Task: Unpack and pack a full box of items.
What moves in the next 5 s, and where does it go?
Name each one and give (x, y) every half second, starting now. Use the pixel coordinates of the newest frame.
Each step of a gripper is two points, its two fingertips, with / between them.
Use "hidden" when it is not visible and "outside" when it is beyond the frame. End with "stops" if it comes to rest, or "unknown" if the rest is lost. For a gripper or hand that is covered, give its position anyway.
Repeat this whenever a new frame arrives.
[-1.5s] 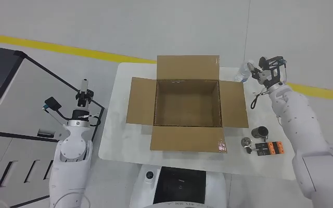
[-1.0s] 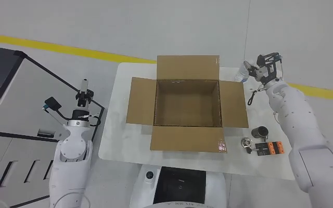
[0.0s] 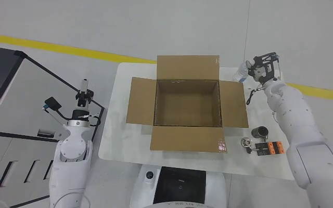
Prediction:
clear plastic bottle: (242, 71) (245, 70) (248, 70) (252, 68) (258, 65) (219, 82) (186, 106) (177, 106) (177, 103) stops
robot's right gripper: (245, 62)/(252, 59) (249, 61)/(255, 58) (253, 59)/(259, 57) (259, 55)/(265, 51) (261, 49)/(268, 43) (218, 71)/(223, 63) (183, 98)/(186, 92) (180, 97)/(180, 97) (203, 77)/(203, 77) (282, 73)/(282, 73) (291, 109)/(291, 109)

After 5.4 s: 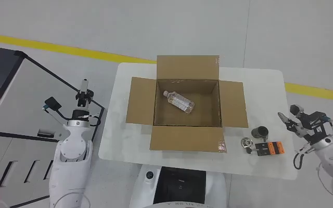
black and orange vise: (267, 149) (267, 149) (267, 149) (267, 149) (267, 149) (269, 148) (274, 147) (274, 142) stops
robot's right gripper: (277, 114)/(291, 106) (305, 130)/(329, 118) (290, 150)/(299, 144) (282, 153)/(291, 147) (276, 150)/(284, 146) (276, 149)/(278, 148) (289, 145)/(291, 144) (293, 146)/(293, 146) (289, 130)/(297, 127) stops

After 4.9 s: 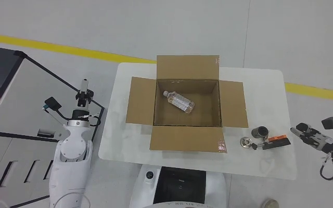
robot's right gripper: (290, 129)/(296, 126) (290, 129)/(296, 126) (290, 129)/(296, 126) (290, 129)/(296, 126) (293, 128)/(293, 127) (287, 136)/(304, 129) (278, 134)/(299, 130) (284, 132)/(293, 129) (279, 134)/(288, 129) (278, 139)/(287, 134) (279, 141)/(284, 137)

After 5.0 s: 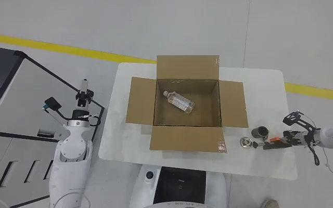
black and orange vise: (274, 144) (279, 141) (285, 138) (290, 125) (281, 107) (255, 97) (234, 98) (214, 102) (201, 102) (201, 107) (203, 109)
robot's right gripper: (279, 141)/(284, 137) (281, 140)/(282, 140) (287, 132)/(288, 131) (292, 116)/(293, 116) (289, 94)/(290, 93) (256, 82)/(257, 81) (255, 82)/(256, 81) (215, 90)/(216, 88) (201, 91)/(201, 90) (198, 97)/(200, 90) (198, 82)/(201, 69)

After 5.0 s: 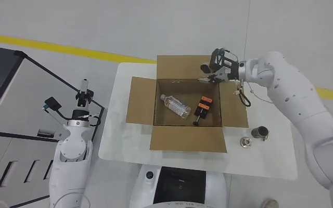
robot's right gripper: (198, 82)/(201, 69) (282, 78)/(294, 62) (283, 101)/(304, 70) (279, 127)/(316, 104) (262, 146)/(292, 129) (264, 149)/(282, 149) (268, 141)/(275, 141) (265, 139)/(273, 140) (260, 138)/(269, 139) (262, 137)/(270, 138) (262, 136)/(271, 137)

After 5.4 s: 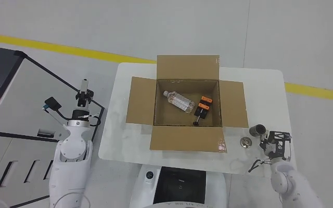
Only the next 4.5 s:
small beige-tipped part: (266, 134) (265, 134) (266, 133) (266, 133) (266, 133) (266, 133) (270, 132) (275, 130) (284, 125) (239, 110)
robot's right gripper: (260, 134)/(269, 135) (260, 134)/(268, 135) (263, 133)/(267, 133) (266, 134)/(267, 134) (264, 134)/(270, 134) (261, 134)/(271, 135) (263, 133)/(267, 134) (270, 133)/(274, 134) (282, 126)/(287, 126) (241, 105)/(246, 103)

